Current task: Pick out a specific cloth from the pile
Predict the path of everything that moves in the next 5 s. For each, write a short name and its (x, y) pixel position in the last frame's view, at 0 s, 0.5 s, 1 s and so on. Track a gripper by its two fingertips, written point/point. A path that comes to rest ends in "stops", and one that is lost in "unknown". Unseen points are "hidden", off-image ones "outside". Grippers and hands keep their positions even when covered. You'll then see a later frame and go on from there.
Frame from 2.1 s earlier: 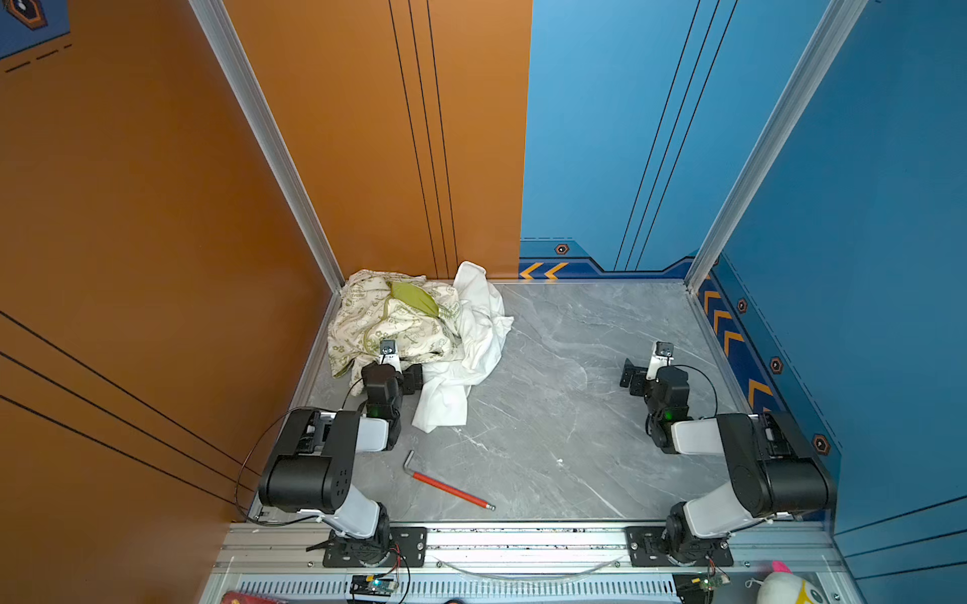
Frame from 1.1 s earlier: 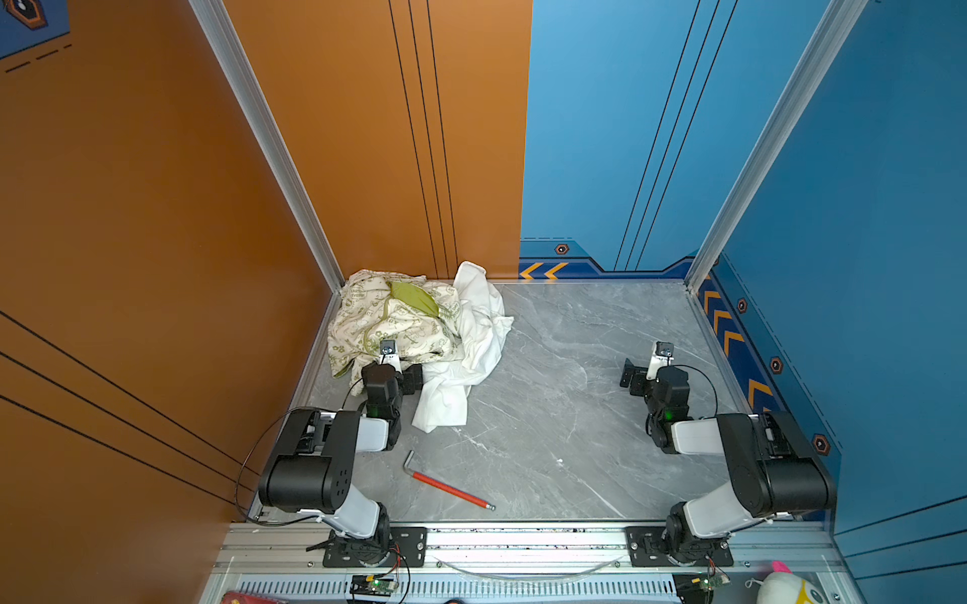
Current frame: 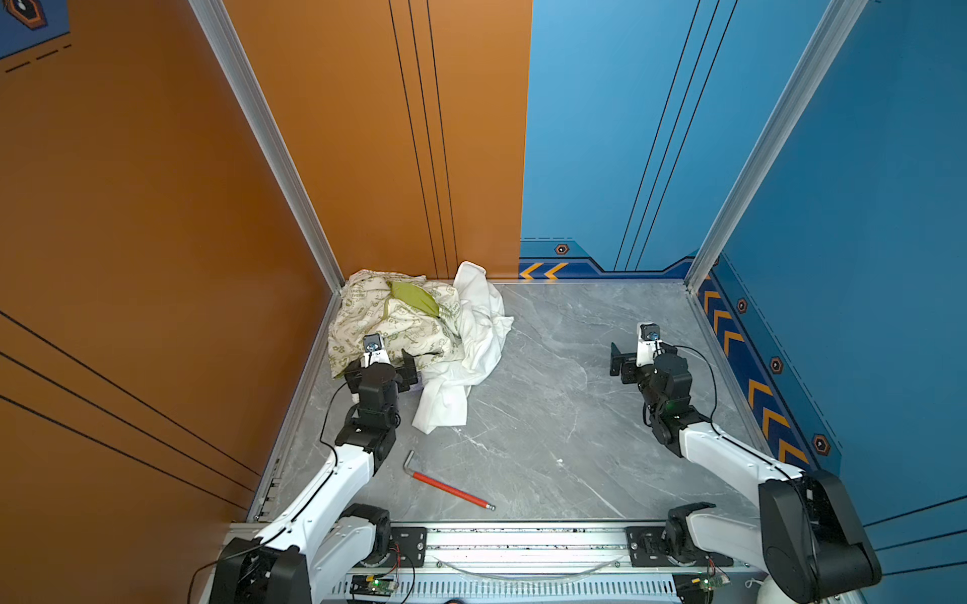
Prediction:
purple cloth: hidden (409, 379) (409, 379) (409, 379) (409, 379) (409, 379) (410, 377) (412, 372) (407, 370) (393, 358) (384, 349)
white cloth: (464, 349) (464, 349) (464, 349) (464, 349) (464, 349) (464, 349) (464, 349) (464, 349) (463, 350) (452, 357) (443, 358)
robot's left gripper: (361, 360)/(402, 352) (348, 394)/(387, 376) (376, 412)/(403, 384) (389, 400)/(399, 378) (398, 394)/(399, 377) (403, 394)/(403, 379) (406, 376)/(406, 374) (409, 365)/(409, 364) (400, 350)/(400, 348) (393, 321)/(393, 319) (390, 285)/(391, 284)
robot's right gripper: (613, 345)/(651, 342) (589, 346)/(626, 334) (568, 348)/(603, 334) (541, 346)/(576, 336) (539, 347)/(573, 337) (537, 342)/(571, 333) (533, 337)/(566, 328) (544, 332)/(578, 322) (546, 327)/(581, 317) (552, 321)/(587, 315) (553, 320)/(589, 315)

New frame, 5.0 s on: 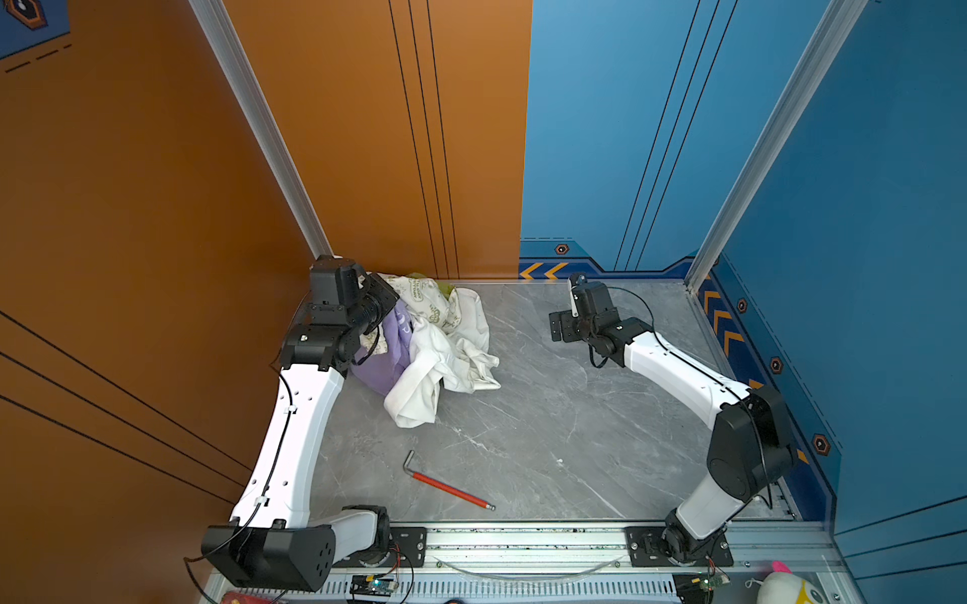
purple cloth: (384, 350) (391, 328) (413, 284) (447, 318) (481, 353) (483, 355) (483, 355) (481, 358) (485, 353) (512, 335) (572, 305)
white cloth: (441, 358) (470, 362) (479, 385) stops
cream and green patterned cloth: (399, 311) (387, 328) stops
robot's left gripper: (390, 289)/(391, 288) (386, 232)/(388, 231) (408, 176)/(410, 175) (501, 261)/(502, 260) (504, 290)/(526, 283) (425, 290)/(459, 279) (376, 318)/(412, 296) (373, 326)/(406, 300) stops
robot's right gripper: (553, 320)/(589, 315) (554, 319)/(589, 313) (555, 319)/(591, 313) (556, 318)/(591, 312) (557, 314)/(593, 310) (520, 312)/(549, 308) (453, 334)/(475, 325) (461, 351)/(472, 347) (472, 331)/(472, 331) (542, 240)/(542, 240) (673, 170)/(673, 170)

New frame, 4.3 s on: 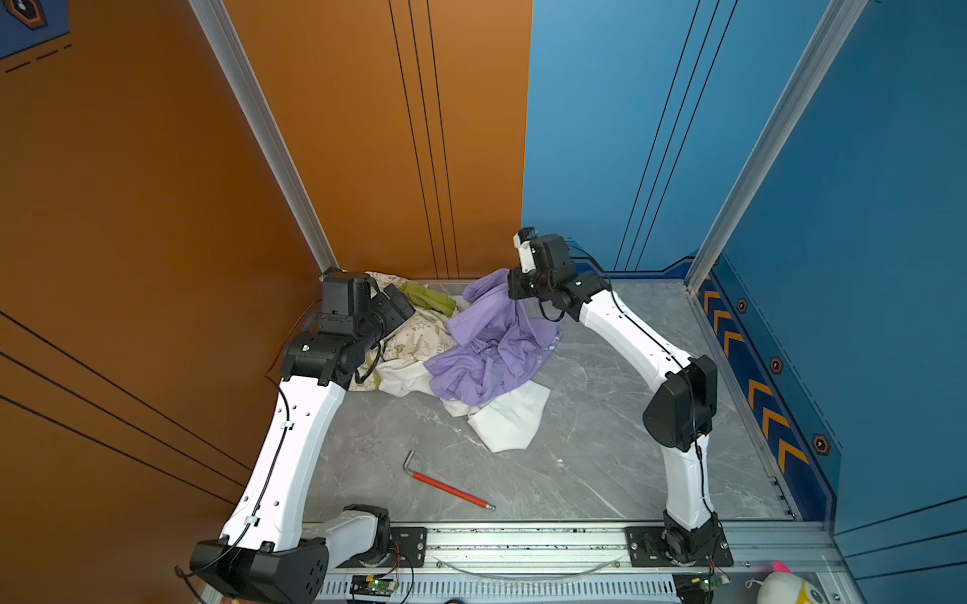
purple cloth: (493, 344) (552, 315) (611, 286) (671, 257) (662, 257) (647, 297) (636, 320) (637, 326) stops
robot's right gripper: (509, 277)/(509, 277) (628, 193)/(628, 193) (725, 136)/(725, 136) (708, 143)/(708, 143) (694, 141)/(694, 141) (661, 221)/(661, 221) (676, 328)/(676, 328) (665, 369)/(685, 382) (662, 330)/(691, 347) (625, 333)/(653, 347) (622, 367)/(648, 385)

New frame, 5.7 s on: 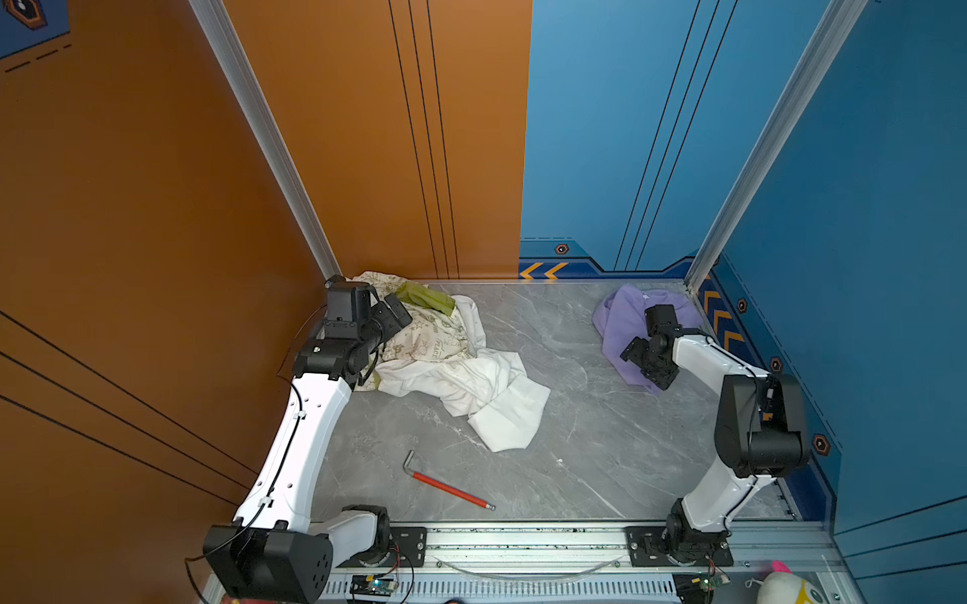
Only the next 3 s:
robot's left gripper: (366, 329)/(401, 306) (360, 357)/(398, 343) (362, 371)/(400, 362) (370, 363)/(406, 358) (377, 363)/(413, 360) stops
robot's right gripper: (628, 359)/(653, 379) (643, 337)/(674, 352) (626, 340)/(662, 349) (638, 333)/(675, 343) (637, 360)/(675, 368) (629, 362)/(666, 367) (628, 361)/(664, 365)

